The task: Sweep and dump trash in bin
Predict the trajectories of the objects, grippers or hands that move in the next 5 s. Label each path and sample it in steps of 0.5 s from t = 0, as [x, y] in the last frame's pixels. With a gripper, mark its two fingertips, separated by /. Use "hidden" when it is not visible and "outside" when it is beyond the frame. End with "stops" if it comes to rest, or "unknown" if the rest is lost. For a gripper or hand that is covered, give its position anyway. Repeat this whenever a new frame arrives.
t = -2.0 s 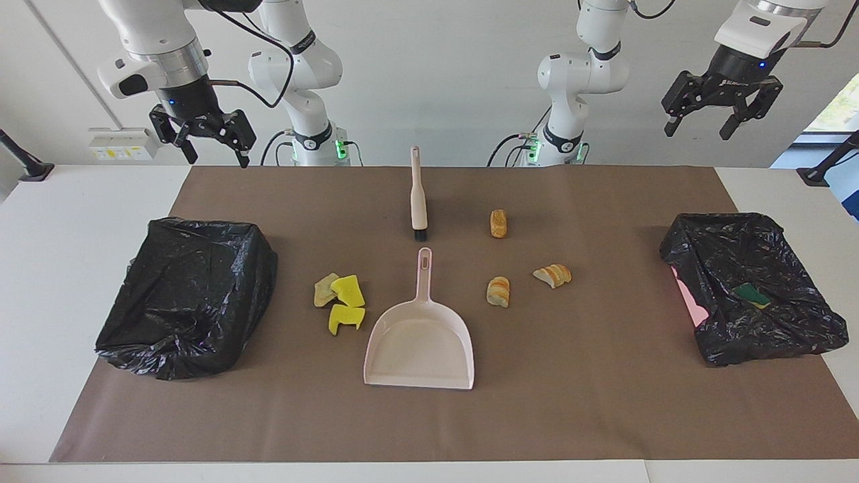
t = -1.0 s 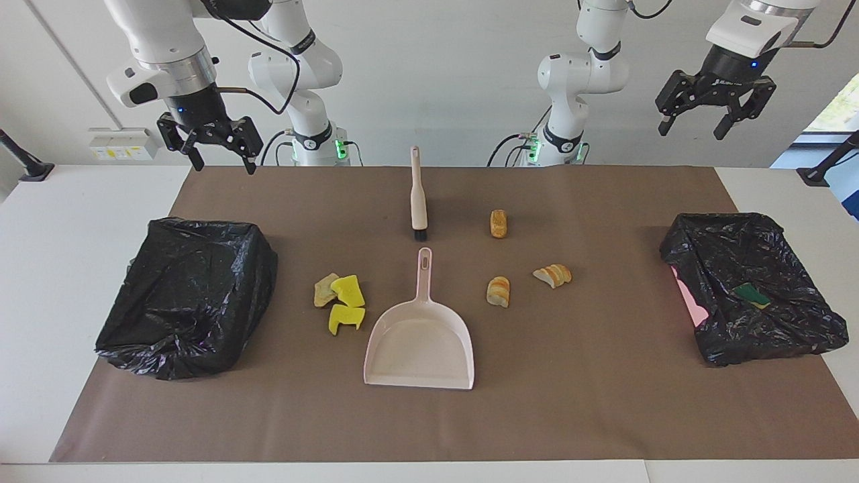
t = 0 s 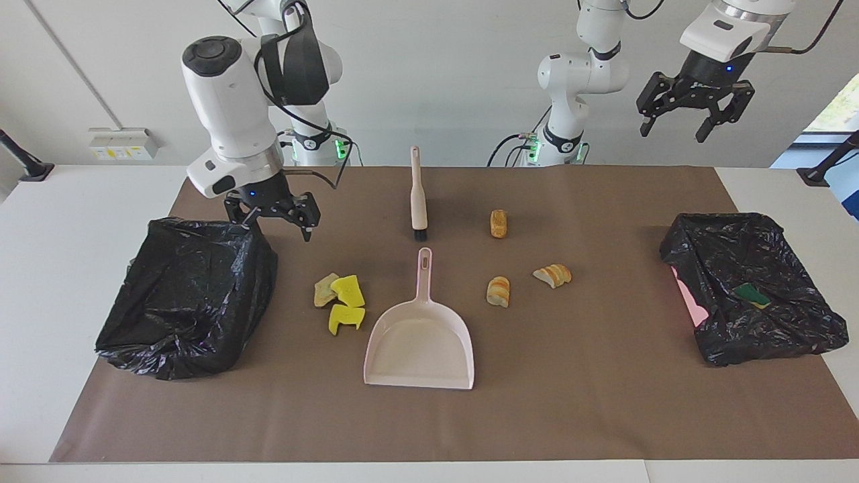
pink dustpan: [420, 338] [420, 338] [420, 338] [420, 338] [420, 337] [427, 339] [416, 334] [396, 314] [389, 292] [403, 271] [413, 255]
beige hand brush: [417, 200] [417, 200] [417, 200] hidden hidden hidden [417, 200] [417, 201] [439, 202] [500, 224] [568, 251]
left gripper: [250, 237]/[307, 240] [315, 269]/[362, 274] [371, 287]/[417, 291] [392, 284]/[435, 287] [406, 282]/[436, 283] [408, 282]/[426, 281] [366, 284]/[382, 280] [328, 284]/[339, 275] [326, 279]/[331, 267] [351, 266]/[355, 253] [364, 253]/[367, 240]
right gripper: [643, 136]/[699, 141] [590, 140]/[642, 145] [507, 145]/[554, 150] [465, 153]/[506, 157] [433, 159]/[468, 162] [415, 165]/[447, 166] [409, 169]/[434, 170] [410, 170]/[427, 172] [432, 168]/[447, 169] [481, 188]/[495, 185] [540, 216]/[554, 211]

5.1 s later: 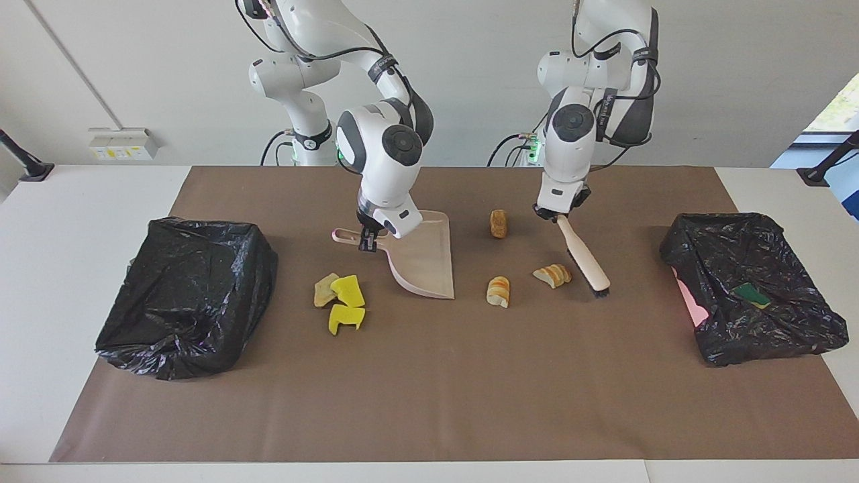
beige hand brush: [581, 256] [580, 272] [541, 273] [492, 258] [466, 241] [480, 222] [510, 201] [507, 199] [476, 215] [450, 213] [453, 211]
small brown bread roll: [498, 223] [498, 223] [498, 223] [498, 223] [498, 223] [498, 223] [498, 223] [491, 227] [472, 238] [435, 243] [436, 242]
striped bread piece: [498, 291] [498, 291] [493, 291] [468, 282] [438, 269] [434, 266] [434, 261] [435, 258] [434, 258] [423, 259] [421, 259]
croissant piece: [553, 275] [546, 275] [517, 272] [471, 259] [443, 246] [434, 242] [432, 237] [432, 235] [431, 235] [419, 233] [418, 233]
right gripper: [552, 221]/[566, 216] [557, 236]/[572, 232] [531, 237]/[546, 236] [492, 222]/[507, 223] [469, 204]/[484, 206] [474, 184]/[489, 185] [488, 169]/[503, 166] [481, 172]/[495, 168] [452, 186]/[467, 182] [440, 179]/[455, 178] [444, 177]/[459, 175]

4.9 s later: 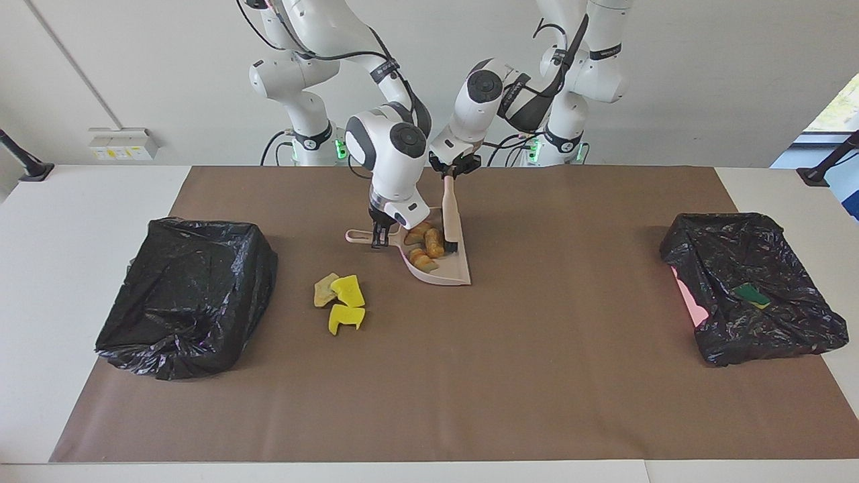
pink dustpan: [428, 246] [425, 246] [408, 247] [353, 239] [247, 247] [171, 265] [146, 267] [147, 265] [147, 254] [154, 230] [232, 252]
beige hand brush: [450, 212] [464, 209] [463, 199] [442, 180] [435, 177] [433, 184] stops
small brown bread roll: [435, 243] [442, 240] [427, 243] [373, 235] [268, 243] [195, 259] [185, 262] [216, 262] [230, 266] [230, 266] hidden
striped bread piece: [421, 259] [419, 260] [402, 262] [341, 254] [228, 261] [149, 278] [136, 281] [187, 282] [209, 283] [209, 283] hidden
croissant piece: [419, 233] [416, 233] [403, 232] [349, 223] [248, 231] [174, 246] [157, 247] [194, 245] [217, 244] [231, 242] hidden
left gripper: [380, 247]/[383, 235] [376, 247]/[379, 235] [357, 243]/[360, 231] [283, 228]/[289, 216] [169, 227]/[178, 216] [90, 242]/[99, 230] [58, 246]/[65, 232] [71, 254]/[78, 241] [71, 240]/[78, 226] [75, 200]/[84, 186] [159, 209]/[171, 198]
right gripper: [442, 177]/[456, 176] [454, 176]/[468, 174] [450, 168]/[464, 166] [431, 152]/[446, 151] [424, 152]/[439, 150] [422, 157]/[438, 156] [414, 159]/[446, 160] [439, 181]/[480, 185] [508, 183]/[555, 189] [596, 156]/[649, 162] [626, 148]/[680, 153]

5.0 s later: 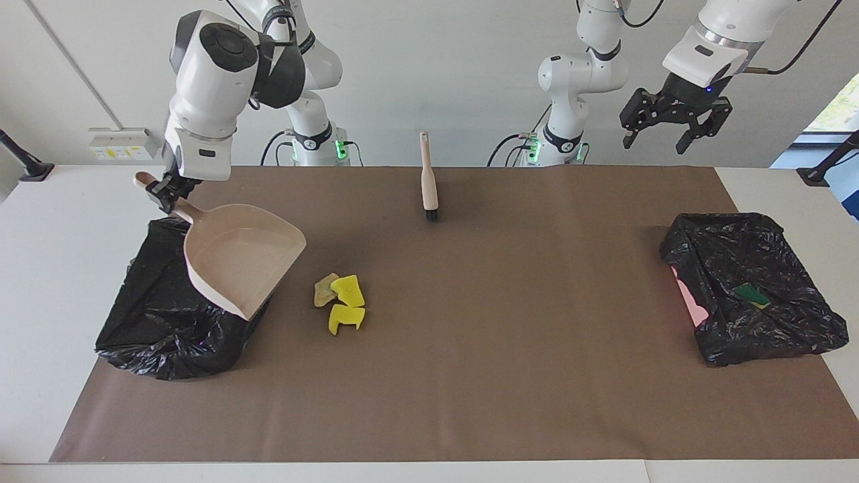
pink dustpan: [238, 254] [338, 296] [395, 321] [436, 336] [448, 339] stops
left gripper: [165, 211]/[177, 200] [292, 241]/[308, 234] [372, 263]/[389, 260] [426, 279]/[442, 278] [440, 284]/[457, 283] [418, 254]/[458, 254] [401, 209]/[445, 208] [401, 172]/[441, 169] [403, 157]/[439, 154] [408, 160]/[443, 157] [410, 161]/[439, 158]
right gripper: [627, 148]/[680, 153] [649, 143]/[703, 148] [649, 140]/[703, 146] [652, 136]/[707, 142] [659, 133]/[714, 138] [660, 133]/[715, 137] [660, 133]/[715, 137] [660, 133]/[715, 137] [651, 134]/[707, 139] [624, 144]/[680, 152] [520, 197]/[572, 206]

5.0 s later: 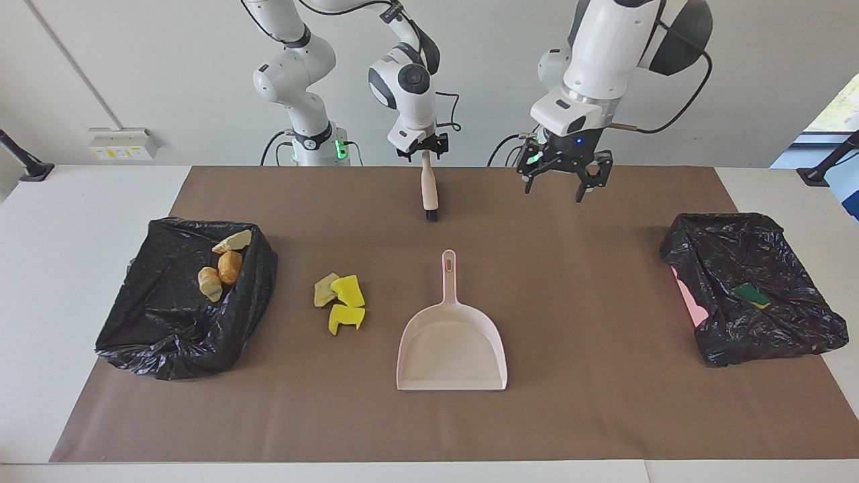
pink dustpan: [451, 341] [451, 341] [451, 341] [451, 341] [449, 343] [457, 332] [458, 307] [455, 281] [451, 270] [449, 264] [450, 263]
beige hand brush: [428, 182] [427, 182] [421, 186] [377, 203] [337, 232] [306, 284] [323, 288] [321, 283] [338, 283] [388, 269] [421, 253]
beige scrap: [326, 288] [326, 288] [326, 288] [326, 288] [326, 288] [326, 288] [339, 283] [346, 281] [356, 277] [403, 258] [438, 247]
yellow sponge wedge: [348, 290] [348, 290] [348, 290] [348, 290] [348, 290] [348, 290] [358, 286] [366, 283] [377, 280] [421, 257] [452, 246]
notched yellow sponge piece: [345, 317] [345, 317] [345, 317] [345, 317] [345, 317] [345, 317] [350, 314] [355, 314] [368, 310] [422, 288] [459, 273]
left gripper: [409, 161]/[440, 158] [417, 160]/[431, 158] [413, 164]/[427, 162] [369, 178]/[383, 177] [329, 202]/[344, 201] [295, 249]/[310, 248] [312, 256]/[327, 253] [314, 249]/[329, 246] [327, 249]/[342, 247] [374, 237]/[388, 234] [404, 222]/[417, 218]
right gripper: [526, 192]/[578, 201] [453, 256]/[498, 261] [432, 275]/[475, 280] [440, 282]/[465, 285] [447, 287]/[463, 289] [474, 272]/[489, 278] [498, 263]/[508, 271] [506, 246]/[513, 258] [502, 238]/[508, 250] stops

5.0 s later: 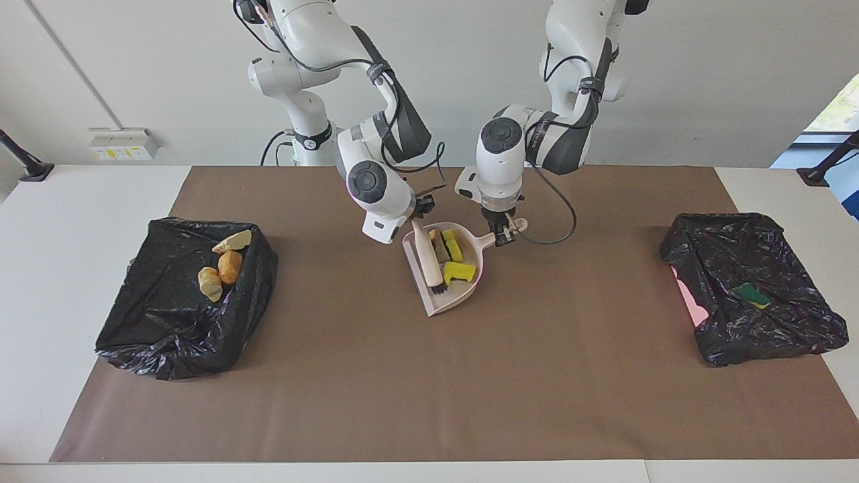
pink dustpan: [448, 263] [464, 267] [523, 270] [640, 249] [743, 221] [789, 222] [801, 238] [816, 240] [823, 238] [822, 224] [816, 220]
beige hand brush: [425, 255] [369, 232] [406, 202] [427, 204] stops
beige scrap: [438, 247] [446, 250] [501, 252] [612, 230] [712, 204] [750, 205] [759, 223] [773, 227] [754, 243] [759, 249] [758, 250]
yellow sponge wedge: [451, 246] [464, 248] [521, 251] [634, 227] [735, 200] [773, 199] [780, 216] [795, 219] [763, 256] [760, 270] [760, 274]
notched yellow sponge piece: [458, 272] [471, 280] [529, 284] [656, 263] [766, 232] [807, 231] [816, 249] [826, 252] [822, 254] [819, 242] [769, 255]
left gripper: [408, 224]/[421, 220] [360, 195]/[375, 193] [399, 171]/[414, 171] [420, 178]/[435, 178] [420, 180]/[435, 180] [418, 180]/[437, 180] [412, 182]/[445, 181] [389, 205]/[429, 204] [351, 220]/[396, 221] [261, 187]/[312, 191] [195, 158]/[247, 164]
right gripper: [499, 233]/[505, 246] [519, 243]/[523, 255] [587, 247]/[592, 260] [707, 215]/[717, 227] [803, 184]/[815, 197] outside outside outside outside outside outside

